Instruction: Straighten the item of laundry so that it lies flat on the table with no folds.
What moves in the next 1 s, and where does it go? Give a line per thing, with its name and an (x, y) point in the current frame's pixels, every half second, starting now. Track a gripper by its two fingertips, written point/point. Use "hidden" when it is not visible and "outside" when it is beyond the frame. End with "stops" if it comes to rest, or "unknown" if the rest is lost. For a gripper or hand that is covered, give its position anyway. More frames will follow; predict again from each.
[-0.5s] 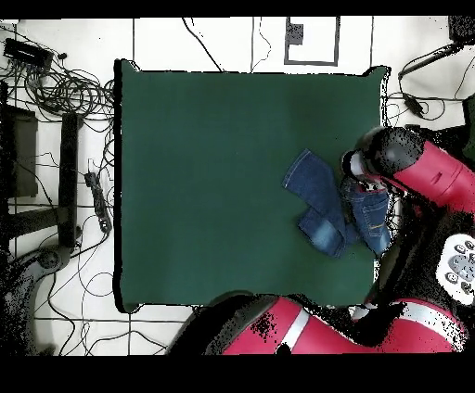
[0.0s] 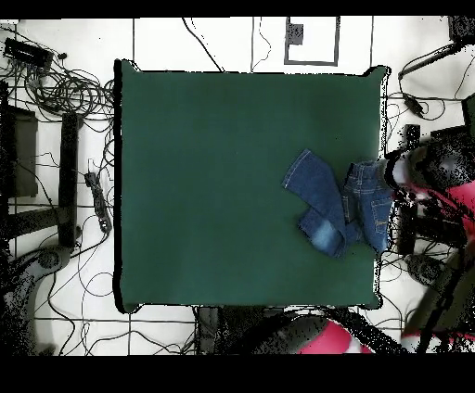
gripper: (400, 182)/(400, 182) (435, 178)/(435, 178) (437, 164)/(437, 164)

